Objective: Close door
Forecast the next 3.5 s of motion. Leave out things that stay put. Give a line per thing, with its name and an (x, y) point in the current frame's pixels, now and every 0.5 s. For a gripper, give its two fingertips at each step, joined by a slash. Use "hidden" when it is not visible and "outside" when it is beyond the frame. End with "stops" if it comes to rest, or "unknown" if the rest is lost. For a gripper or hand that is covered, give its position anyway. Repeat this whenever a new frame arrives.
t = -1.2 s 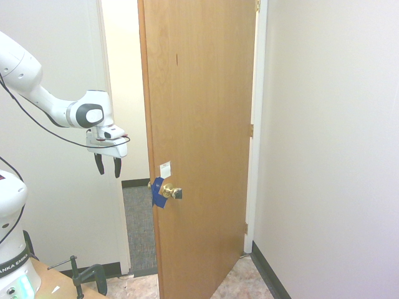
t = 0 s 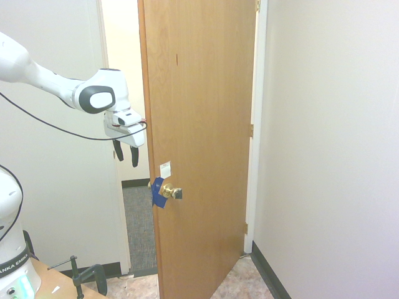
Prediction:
wooden door: (201, 142) (203, 142) (205, 142) (208, 142) (208, 142) (208, 142) (201, 142) (181, 131)
robot gripper: (122, 161)/(135, 166) (125, 166)/(138, 173) (129, 171)/(141, 180) (132, 176)/(145, 187) (151, 176)/(163, 188) (178, 183)/(188, 196) (179, 179)/(190, 189) (117, 162)/(127, 168)

